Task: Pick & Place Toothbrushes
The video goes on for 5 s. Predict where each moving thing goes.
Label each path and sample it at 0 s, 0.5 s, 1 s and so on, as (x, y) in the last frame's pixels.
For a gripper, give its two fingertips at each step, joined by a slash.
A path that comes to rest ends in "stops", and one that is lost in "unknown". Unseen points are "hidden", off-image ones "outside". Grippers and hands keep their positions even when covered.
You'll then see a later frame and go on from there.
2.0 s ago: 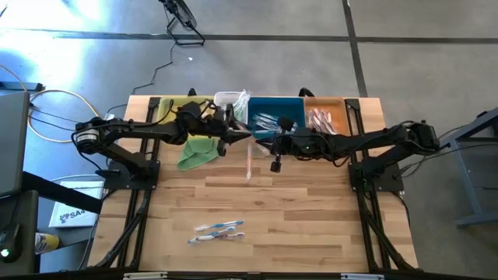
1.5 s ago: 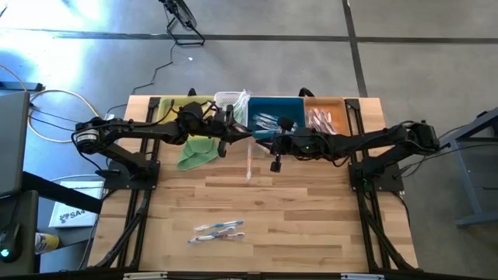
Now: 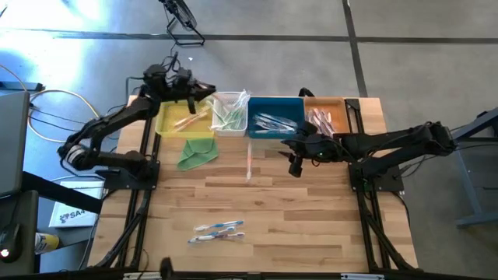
wrapped orange toothbrush: (217, 97) (193, 100) (182, 106) (189, 114) (193, 116) (194, 118) (194, 120) (192, 123) stops
robot's left gripper: (217, 88)/(217, 90) (189, 84)/(190, 85) (180, 97)/(181, 98) (190, 104)/(191, 105) (184, 104)/(189, 106) (185, 99)/(192, 106) (188, 99)/(194, 106) (189, 100)/(195, 109) (190, 86)/(197, 96) (206, 99)/(211, 110) (221, 127)/(224, 138)

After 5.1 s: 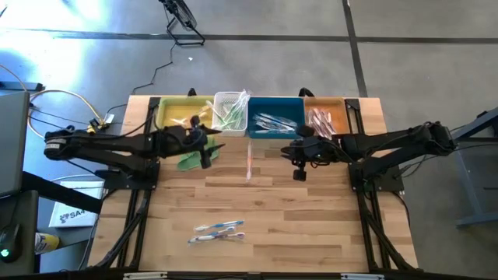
robot's left gripper: (222, 131)/(225, 142) (223, 135)/(225, 147) (226, 139)/(229, 151) (248, 142)/(250, 154) (250, 143)/(254, 151) (263, 153)/(265, 157) (258, 155)/(258, 155) (255, 154)/(258, 157) (248, 153)/(255, 161) (248, 158)/(255, 165) (244, 161)/(252, 167)
robot's right gripper: (281, 155)/(282, 152) (281, 157)/(282, 154) (280, 157)/(281, 153) (289, 156)/(289, 155) (304, 155)/(304, 155) (304, 159)/(304, 159) (303, 159)/(303, 159) stops

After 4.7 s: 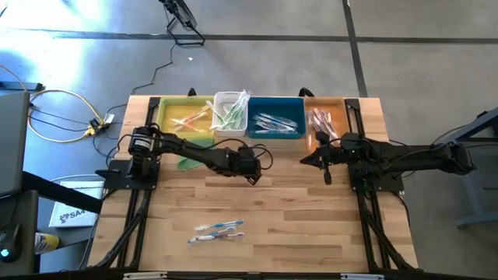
wrapped orange toothbrush: hidden hidden hidden (255, 167) (262, 166) (258, 155) (254, 140) (251, 117) (253, 97) (248, 85) (228, 87)
robot's left gripper: (243, 159)/(251, 166) (244, 162)/(251, 168) (245, 165)/(253, 170) (253, 167)/(255, 169) (259, 170)/(260, 170) (248, 152)/(248, 153) (237, 132)/(238, 133) (234, 114)/(235, 115) (259, 98)/(260, 99) (237, 84)/(237, 84) (224, 83)/(224, 84)
robot's right gripper: (300, 162)/(300, 161) (300, 161)/(300, 161) (300, 162)/(300, 161) (300, 162)/(300, 161) (300, 162)/(300, 161) (300, 162)/(300, 162) (300, 162)/(300, 162) (301, 162)/(301, 162) (301, 162)/(301, 162) (299, 149)/(299, 149) (300, 142)/(300, 142)

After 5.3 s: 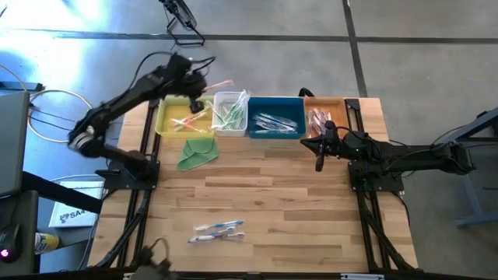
wrapped orange toothbrush: (214, 86) (193, 104) (184, 112) (183, 115) (182, 117) (181, 117) hidden hidden (181, 117) stops
robot's left gripper: (206, 90)/(207, 90) (183, 107)/(184, 107) (181, 114)/(182, 115) (178, 115)/(180, 117) (180, 111)/(184, 116) (199, 107)/(202, 114) (211, 119)/(213, 127) (218, 138)/(218, 148) (222, 159)/(223, 167) (230, 186)/(230, 191) (229, 192)/(228, 195)

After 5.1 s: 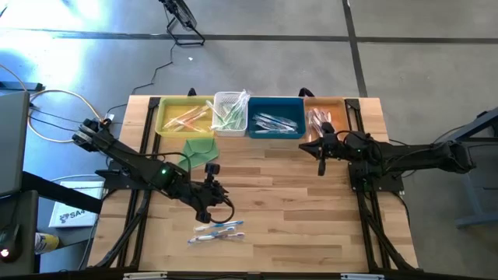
blue and white toothbrush: (219, 226) (219, 226) (219, 226) (219, 226) (219, 226) (219, 226) (219, 226) (216, 225) (214, 223) (217, 211) (234, 183)
robot's left gripper: (228, 192)/(228, 195) (229, 190)/(228, 193) (228, 195)/(227, 198) (220, 202)/(220, 204) (219, 210)/(217, 215) (217, 217)/(214, 225) (217, 224)/(215, 231) (216, 225)/(214, 232) (213, 225)/(213, 226) (211, 213)/(211, 214) (228, 188)/(228, 189)
robot's right gripper: (299, 146)/(299, 146) (301, 133)/(301, 133) (301, 132)/(301, 132) (293, 146)/(293, 146) (290, 150)/(290, 150) stops

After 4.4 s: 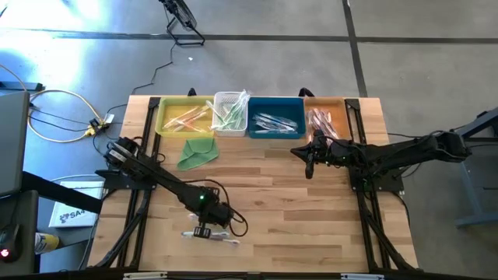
blue and white toothbrush: (213, 216) (231, 189) (248, 163) (258, 149) (259, 149) (259, 150) (259, 150) (260, 150) (260, 151) (261, 150) (270, 132)
robot's left gripper: (212, 217)/(212, 218) (223, 195)/(223, 196) (250, 159)/(250, 160) (259, 148)/(259, 149) (260, 148)/(260, 149) (260, 148)/(260, 149) (259, 149)/(259, 150) (260, 145)/(260, 151) (260, 141)/(259, 154) (261, 144)/(258, 157) (237, 143)/(236, 155)
robot's right gripper: (290, 150)/(290, 150) (290, 150)/(290, 150) (288, 152)/(288, 151) (290, 151)/(290, 145) (272, 155)/(272, 146) (260, 155)/(261, 146) (261, 149)/(261, 148) (261, 150)/(261, 149) (261, 151)/(261, 150) (261, 149)/(261, 148) (264, 138)/(264, 137)

